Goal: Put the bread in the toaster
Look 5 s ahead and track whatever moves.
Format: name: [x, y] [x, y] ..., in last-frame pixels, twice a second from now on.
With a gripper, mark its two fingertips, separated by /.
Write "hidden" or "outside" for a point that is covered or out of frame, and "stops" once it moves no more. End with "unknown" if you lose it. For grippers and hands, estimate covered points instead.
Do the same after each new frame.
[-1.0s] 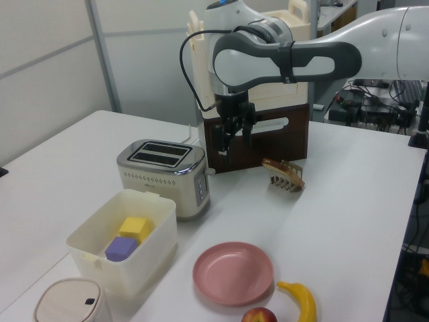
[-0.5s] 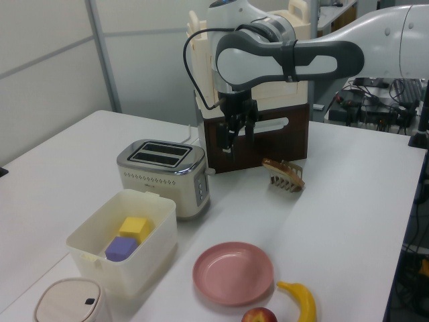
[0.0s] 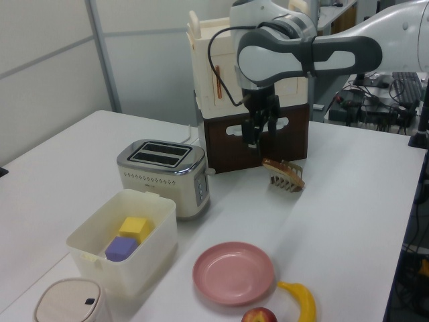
slice of bread: [284, 175] [284, 175] [284, 175] [283, 174] [276, 162] [244, 130] [188, 114] [156, 123] [151, 130] [155, 137] [162, 137]
gripper: [272, 136]/[256, 154] [287, 145]/[275, 166] [293, 156]/[284, 173] [290, 164]/[286, 171] [284, 152]/[283, 153] [255, 118]/[254, 120] [205, 105]/[203, 106] [170, 123]/[168, 124] [165, 127]/[163, 129] [170, 137]/[169, 138] [180, 136]/[179, 137]

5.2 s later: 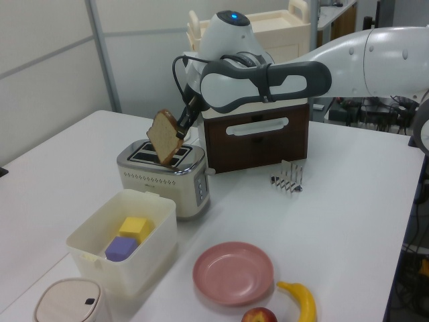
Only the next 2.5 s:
slice of bread: [165, 137] [161, 133] [160, 134] [160, 143] [160, 155] [158, 164]
gripper: [181, 135]/[180, 137] [176, 130]/[175, 131] [175, 133]/[174, 134] [175, 139]/[174, 141] [178, 141]/[172, 151] [183, 135]/[172, 155]

